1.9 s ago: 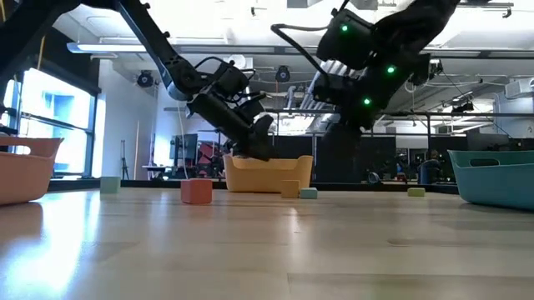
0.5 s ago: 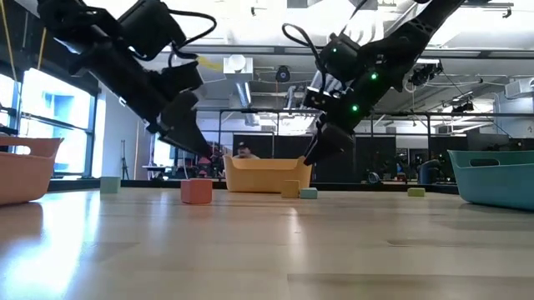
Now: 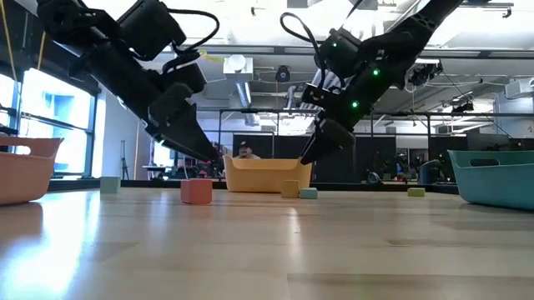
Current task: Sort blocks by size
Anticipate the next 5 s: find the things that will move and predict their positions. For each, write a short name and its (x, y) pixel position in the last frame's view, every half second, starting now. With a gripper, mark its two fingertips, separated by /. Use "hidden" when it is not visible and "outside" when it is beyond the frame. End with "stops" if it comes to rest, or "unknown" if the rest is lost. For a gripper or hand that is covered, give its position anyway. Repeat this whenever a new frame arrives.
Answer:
red cube: (196, 191) (196, 191) (204, 182) (211, 174) hidden hidden hidden hidden hidden hidden hidden
pale green cube: (110, 185) (110, 185) (110, 185) (110, 185) (110, 185) (110, 185) (110, 185) (110, 185) (109, 185) (82, 187) (76, 187)
robot's left gripper: (209, 161)/(215, 159) (207, 162)/(216, 163) (203, 191)/(214, 194) (206, 194)/(209, 194) (45, 95)/(47, 91) outside (73, 132)/(99, 134) (107, 160)/(126, 164) (106, 183)/(120, 189) (102, 186)/(106, 189) (92, 153)/(95, 154)
robot's right gripper: (303, 162)/(304, 157) (302, 161)/(302, 157) (298, 158)/(298, 154) (297, 157)/(297, 153) (273, 123)/(275, 119) (284, 134)/(284, 131) (284, 134)/(284, 132) (286, 138)/(286, 138) (286, 140)/(284, 140) stops

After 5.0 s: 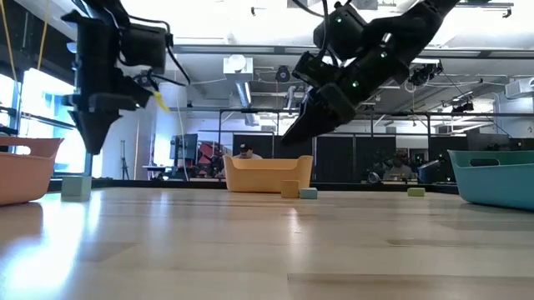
pale green cube: (76, 187) (74, 187) (74, 187) (78, 186) (134, 167) (181, 131) (189, 85) hidden hidden hidden hidden
robot's left gripper: (92, 153)/(95, 154) (55, 179)/(79, 183) (67, 196)/(87, 199) (85, 195)/(93, 197) (118, 190)/(126, 190) (207, 142)/(212, 134) (196, 88)/(196, 70) (22, 115)/(22, 106) (7, 125)/(12, 119) (138, 60)/(144, 40) (214, 98)/(228, 91)
robot's right gripper: (283, 143)/(282, 143) (294, 155)/(291, 152) (298, 152)/(295, 152) (302, 113)/(304, 119) (295, 96)/(303, 100) (295, 99)/(302, 102) (295, 99)/(302, 102) (296, 100)/(303, 103) (295, 102)/(302, 104) (323, 112)/(331, 107) (369, 132)/(373, 127)

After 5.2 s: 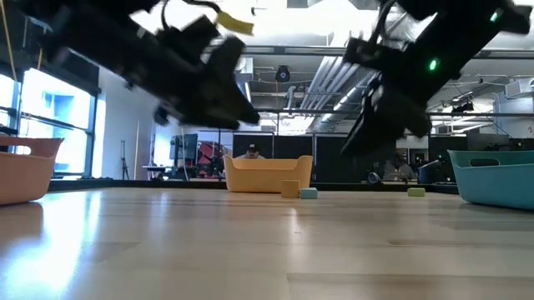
flat blue block: (308, 193) (308, 193) (308, 193) (305, 193) (284, 201) (284, 201) (273, 197) (262, 193) stops
robot's left gripper: (240, 126)/(257, 120) (288, 158)/(310, 156) (238, 142)/(259, 146) (222, 136)/(243, 142) (228, 133)/(248, 137) (281, 190)/(307, 188) (268, 183)/(291, 195) (253, 176)/(276, 189) (266, 176)/(291, 182) (255, 191)/(277, 200) (263, 189)/(279, 202)
robot's right gripper: (345, 152)/(347, 144) (378, 130)/(378, 122) (327, 155)/(332, 147) (306, 194)/(311, 190) (280, 147)/(283, 147) (335, 89)/(337, 89) (354, 95)/(355, 94) (358, 100)/(359, 97) (361, 103)/(362, 100) stops

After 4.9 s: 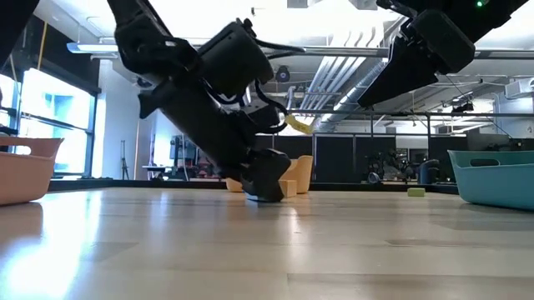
flat blue block: (260, 195) (260, 196) (265, 197) (274, 199) (282, 200) (281, 199) (281, 199) (282, 199) (281, 198) (274, 198) (266, 197)
robot's left gripper: (260, 194)/(277, 207) (267, 156)/(285, 164) (242, 186)/(263, 190) (264, 184)/(280, 191) (296, 185)/(291, 195) (295, 188)/(288, 192) (307, 161)/(287, 163) (305, 184)/(278, 196) (298, 205)/(277, 214) (308, 201)/(300, 206) (286, 178)/(286, 182)
robot's right gripper: (361, 103)/(363, 101) (362, 104)/(364, 102) (363, 105)/(364, 102) (363, 113)/(365, 109) stops

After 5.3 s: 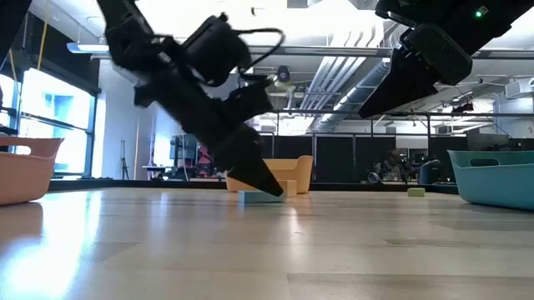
flat blue block: (262, 197) (262, 197) (262, 197) (262, 197) (262, 197) hidden (270, 115) hidden hidden hidden hidden
robot's left gripper: (276, 190)/(281, 195) (274, 189)/(281, 192) (303, 149)/(314, 141) (267, 150)/(282, 151) (265, 174)/(283, 176) (263, 205)/(282, 211) (272, 143)/(276, 146) (266, 148)/(270, 148) (250, 157)/(264, 156) (268, 107)/(278, 100) (251, 97)/(262, 90)
robot's right gripper: (362, 114)/(364, 110) (361, 114)/(363, 111) (361, 115)/(363, 111) (361, 115)/(364, 111) (361, 114)/(363, 110) (360, 114)/(363, 110) (363, 110)/(365, 107) (370, 110)/(370, 106) (377, 115)/(378, 110) (420, 116)/(423, 111) (369, 124)/(377, 125)

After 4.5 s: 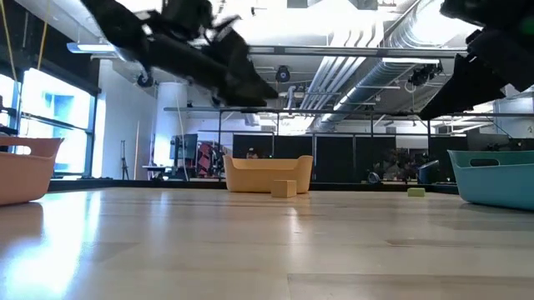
flat yellow-green block: (416, 192) (416, 192) (416, 192) (416, 192) (416, 192) (421, 191) (426, 191) (422, 187) (398, 158) hidden hidden
robot's left gripper: (268, 107)/(278, 100) (251, 97)/(262, 90) (246, 98)/(257, 92) (244, 100)/(256, 93) (244, 101)/(255, 94) (244, 101)/(255, 94) (243, 110)/(254, 104) (246, 120)/(258, 116) (250, 111)/(263, 105) (239, 98)/(253, 96) (225, 109)/(240, 108)
robot's right gripper: (420, 116)/(423, 111) (369, 124)/(377, 125) (341, 150)/(347, 148) (383, 163)/(391, 161) (409, 170)/(421, 169) (408, 181)/(428, 180) (409, 196)/(430, 194) (411, 196)/(419, 195) (385, 164)/(391, 165) (334, 117)/(338, 121) (282, 127)/(285, 129)

